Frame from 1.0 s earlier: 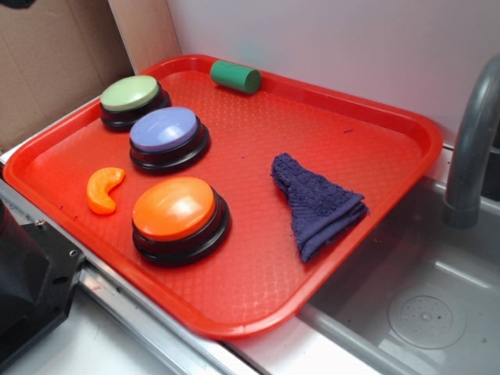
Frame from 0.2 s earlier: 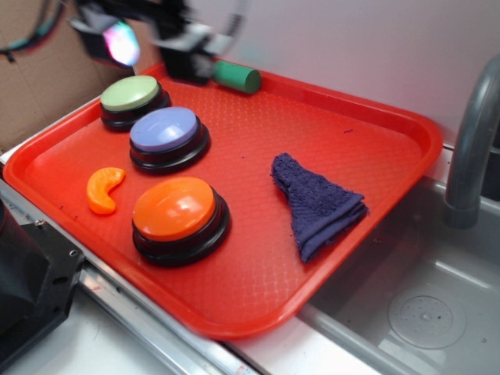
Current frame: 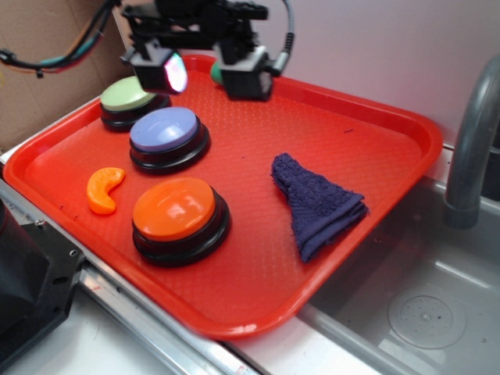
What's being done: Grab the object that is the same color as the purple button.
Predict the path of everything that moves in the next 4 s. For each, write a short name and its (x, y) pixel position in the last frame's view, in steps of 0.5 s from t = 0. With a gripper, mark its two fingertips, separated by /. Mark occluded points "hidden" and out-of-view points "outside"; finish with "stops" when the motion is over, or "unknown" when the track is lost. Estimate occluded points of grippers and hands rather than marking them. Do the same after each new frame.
dark purple cloth: (316, 205) (316, 205) (316, 205) (311, 208) (289, 214) (289, 214) (289, 214) (283, 215) (283, 210)
robot's right gripper: (178, 100)/(246, 104) (193, 110)/(261, 108) (247, 160)/(314, 153) (304, 200)/(360, 191) (282, 181)/(316, 185) (201, 64)/(218, 69) (218, 109)/(263, 118) (277, 187)/(335, 204) (305, 195)/(338, 206)

